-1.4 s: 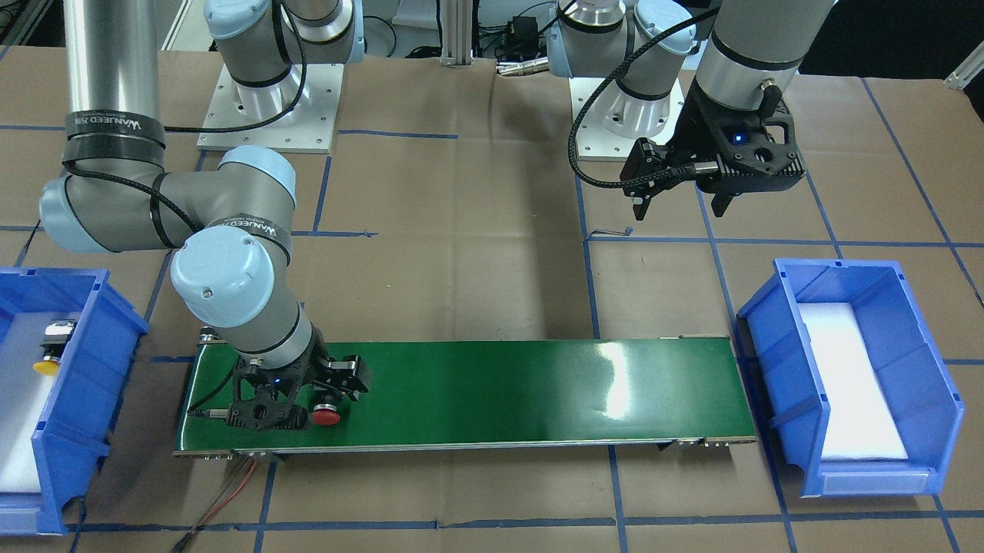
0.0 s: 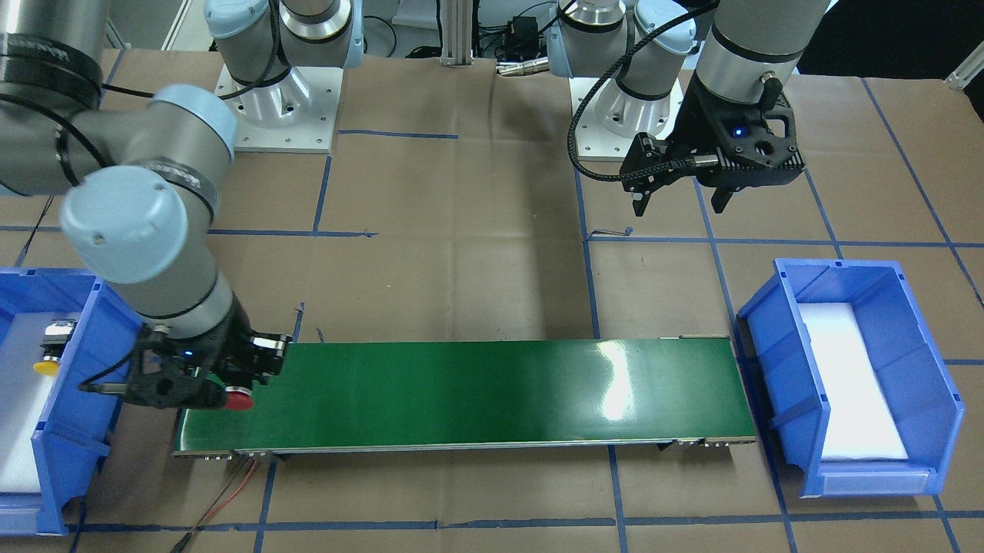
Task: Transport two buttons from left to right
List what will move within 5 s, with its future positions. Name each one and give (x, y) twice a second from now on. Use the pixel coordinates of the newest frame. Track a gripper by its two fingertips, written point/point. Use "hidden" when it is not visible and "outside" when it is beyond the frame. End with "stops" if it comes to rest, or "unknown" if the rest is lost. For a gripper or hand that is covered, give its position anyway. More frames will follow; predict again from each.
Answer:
red push button: (240, 393) hidden hidden hidden hidden hidden (20, 419) stops
robot's right gripper: (262, 376)/(229, 374) (82, 323)/(42, 324) outside outside outside (22, 415)/outside (38, 412)/(6, 417) (44, 411)/outside (8, 396)/outside outside (91, 317)/(8, 307)

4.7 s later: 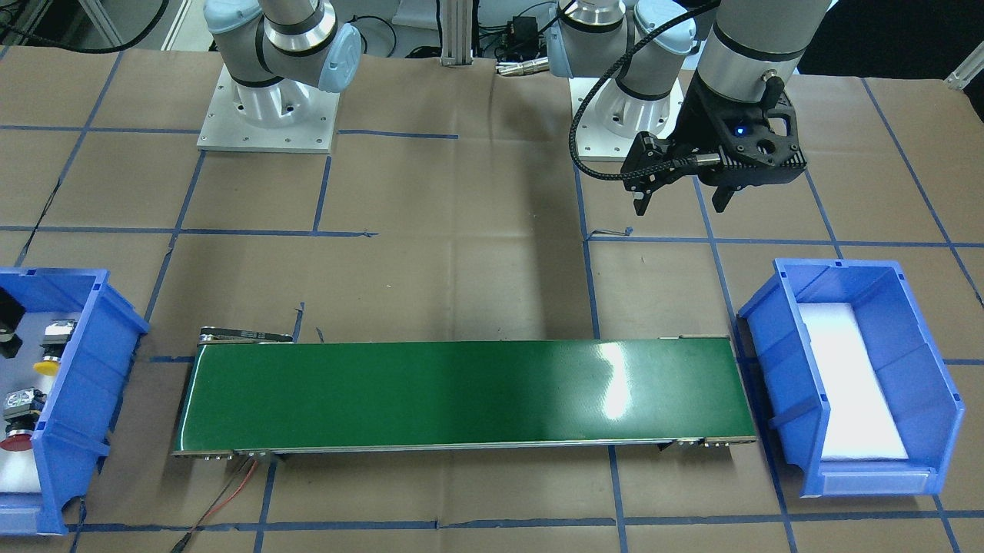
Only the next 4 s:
robot's right gripper: (8, 350)/outside (184, 285)/(100, 277) (303, 238)/(219, 237) (303, 195)/(222, 193) (303, 163)/(225, 160) (309, 154)/(234, 150) stops

